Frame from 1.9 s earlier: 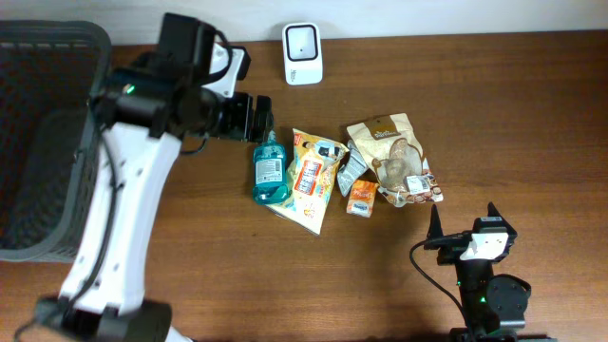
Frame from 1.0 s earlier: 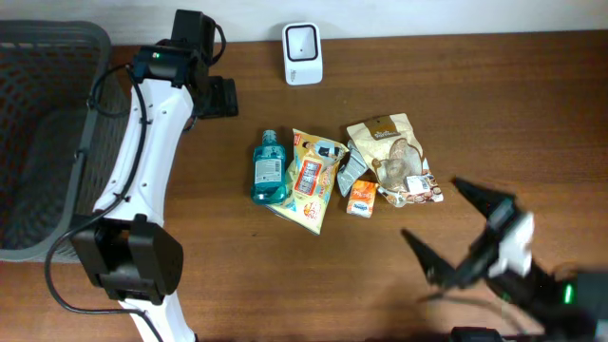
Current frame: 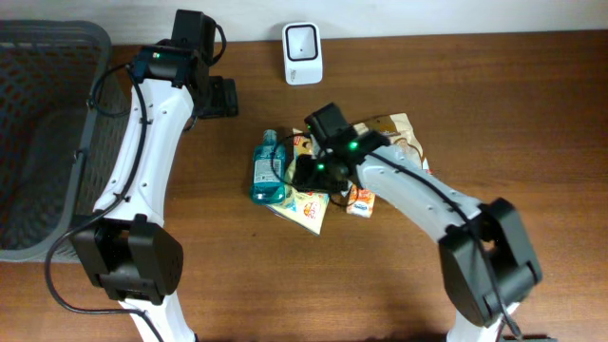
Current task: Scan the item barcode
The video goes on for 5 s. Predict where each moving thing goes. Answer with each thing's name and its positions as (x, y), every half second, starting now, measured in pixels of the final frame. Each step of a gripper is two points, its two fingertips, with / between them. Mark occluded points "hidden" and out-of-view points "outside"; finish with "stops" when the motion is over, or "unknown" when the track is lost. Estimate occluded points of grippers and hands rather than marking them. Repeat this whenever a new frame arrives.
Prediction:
teal mouthwash bottle: (268, 169) (261, 170) (261, 170) (261, 170) (261, 170) (261, 170) (261, 170) (262, 170) (268, 170) (278, 171) (280, 171)
yellow wet wipes pack: (309, 179) (342, 175) (339, 181) (340, 185) (347, 189) (350, 193) stops
beige and brown snack pouch: (395, 159) (411, 152) (413, 151) stops
small silver packet: (352, 168) hidden hidden (377, 155) (377, 154) (377, 152) (377, 152) (377, 152) hidden hidden (377, 152)
small orange tissue pack: (361, 199) (392, 193) (392, 192) (393, 192) (395, 191) (395, 191) (395, 191) (395, 191) (395, 191) (395, 191) hidden
robot's left gripper: (175, 113)/(224, 107) (175, 113)/(224, 107) (175, 113)/(224, 107) (175, 113)/(224, 107) (175, 113)/(224, 107) (175, 113)/(224, 107) (175, 112)/(224, 107) (218, 113)/(246, 107) (236, 159)/(236, 159) (256, 172)/(256, 172) (196, 150)/(235, 134)
robot's right gripper: (294, 186)/(312, 187) (357, 180)/(358, 180) (334, 189)/(335, 189) (317, 157)/(317, 157) (349, 172)/(354, 173) (347, 167)/(347, 167) (388, 163)/(443, 169) (338, 176)/(380, 184) (312, 159)/(351, 168) (311, 160)/(350, 164) (286, 182)/(326, 166)

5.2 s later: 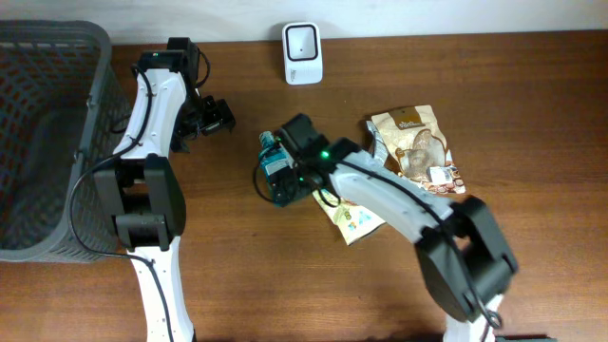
teal mouthwash bottle: (279, 171) (277, 171) (275, 170) (278, 163) (307, 155) (341, 151) (351, 150) (343, 136) (327, 102) (311, 68) (350, 48)
yellow wet wipes pack: (348, 196) (348, 196) (348, 194) (349, 190) (361, 197) (373, 205) (378, 208) stops
beige and brown snack pouch: (417, 150) (417, 150) (417, 150) (417, 150) (420, 150) (427, 148) (432, 147) stops
small silver packet: (377, 152) (377, 152) (377, 152) (377, 152) hidden (392, 155) stops
robot's right gripper: (278, 191)/(315, 172) (257, 192)/(291, 170) (254, 184)/(289, 167) (268, 181)/(290, 170) (294, 155)/(308, 152) (333, 160)/(363, 158) (340, 144)/(380, 140) (332, 148)/(366, 159) (329, 129)/(353, 130) (293, 42)/(317, 43) (292, 54)/(313, 55)

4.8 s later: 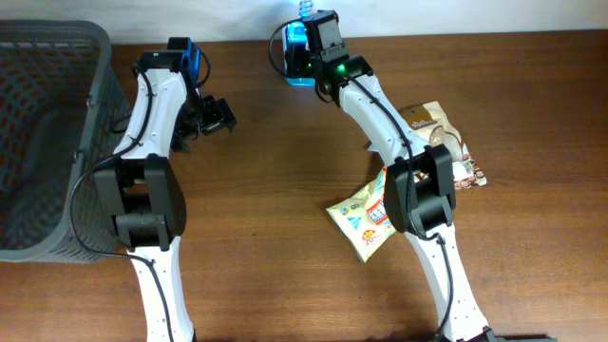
teal mouthwash bottle: (301, 48) (423, 48) (559, 139) (597, 183) (599, 188) stops
yellow wet wipes pack: (379, 208) (379, 208) (379, 208) (379, 208) (379, 208) (379, 208) (379, 208) (378, 208) (371, 209) (343, 213) (315, 207)
robot's left gripper: (192, 151)/(230, 131) (192, 151)/(230, 131) (192, 151)/(230, 131) (192, 151)/(230, 131) (192, 151)/(230, 131) (192, 151)/(230, 131) (245, 173)/(282, 157) (356, 211)/(356, 211) (333, 222)/(333, 222) (279, 176)/(279, 176) (328, 233)/(328, 233)
robot's right gripper: (288, 54)/(310, 54) (381, 22)/(403, 33) (580, 135)/(590, 157) outside (528, 83)/(563, 117) (363, 126)/(411, 123) (372, 161)/(421, 157) (402, 192)/(402, 192) (403, 200)/(403, 200) (345, 191)/(345, 191) (386, 164)/(386, 164)

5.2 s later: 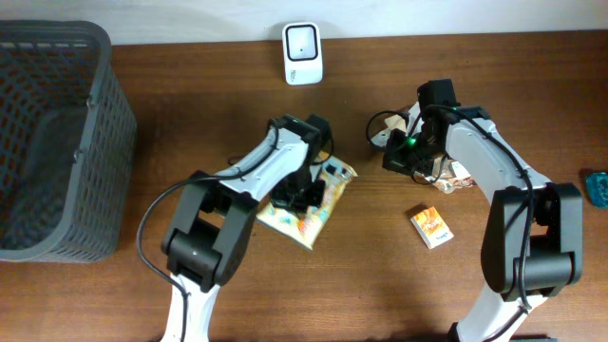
yellow wet wipes pack: (307, 199) (302, 160) (299, 154) (312, 155) (313, 155) (311, 158) (290, 161) (292, 162) (296, 165) (299, 174) (300, 179)
robot's left gripper: (302, 218)/(302, 218) (254, 142)/(254, 142) (227, 151)/(227, 151) (277, 129)/(277, 129) (248, 156)/(248, 156) (292, 140)/(292, 140) (250, 145)/(250, 145) (257, 162)/(257, 162) (221, 127)/(240, 122) (189, 140)/(231, 127) (189, 140)/(231, 127)
robot's right gripper: (385, 165)/(385, 165) (349, 123)/(349, 123) (335, 151)/(335, 151) (343, 147)/(343, 147) (358, 164)/(358, 164) (345, 145)/(345, 145) (342, 141)/(342, 141) (326, 161)/(326, 161) (320, 140)/(338, 139) (318, 147)/(323, 146) (295, 176)/(323, 159)

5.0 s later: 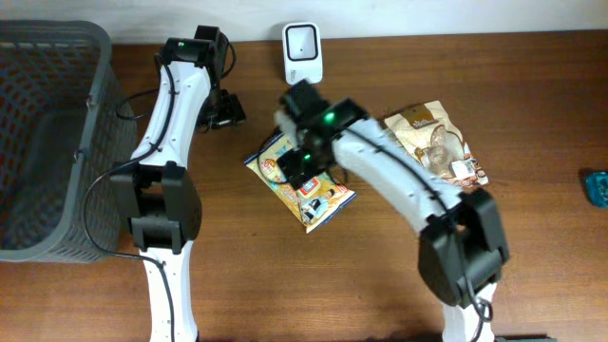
yellow wet wipes pack: (300, 179) (300, 179) (312, 168) (332, 151) (346, 111) (336, 77) (312, 59) (499, 57) (591, 141) (571, 144) (577, 145)
robot's right gripper: (289, 179)/(316, 161) (275, 209)/(291, 187) (306, 191)/(306, 191) (340, 145)/(340, 145) (345, 112)/(345, 112) (307, 69)/(307, 69) (308, 79)/(308, 79) (503, 35)/(503, 35) outside outside (541, 140)/(541, 140)

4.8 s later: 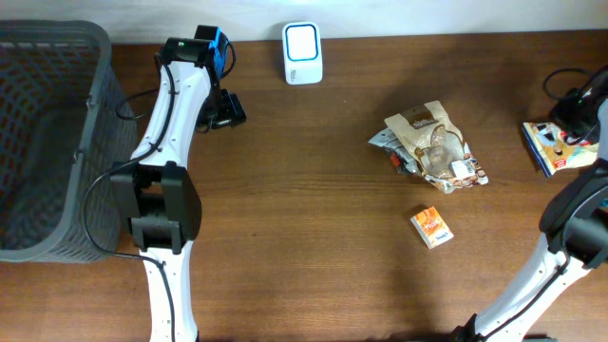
yellow wet wipes pack: (571, 145) (585, 145) stops
beige and brown snack pouch: (434, 146) (434, 146) (434, 146) (434, 146) (435, 147) (439, 148) (398, 73) (296, 133) (307, 153) (319, 154) (333, 127)
robot's right gripper: (559, 127)/(559, 127) (562, 145)/(562, 145) (545, 88)/(566, 109) (387, 120)/(428, 111) (392, 134)/(430, 123) (423, 126)/(423, 126) (408, 59)/(408, 59) (306, 111)/(306, 111) (344, 124)/(383, 120) (296, 185)/(335, 173) (324, 173)/(329, 172)

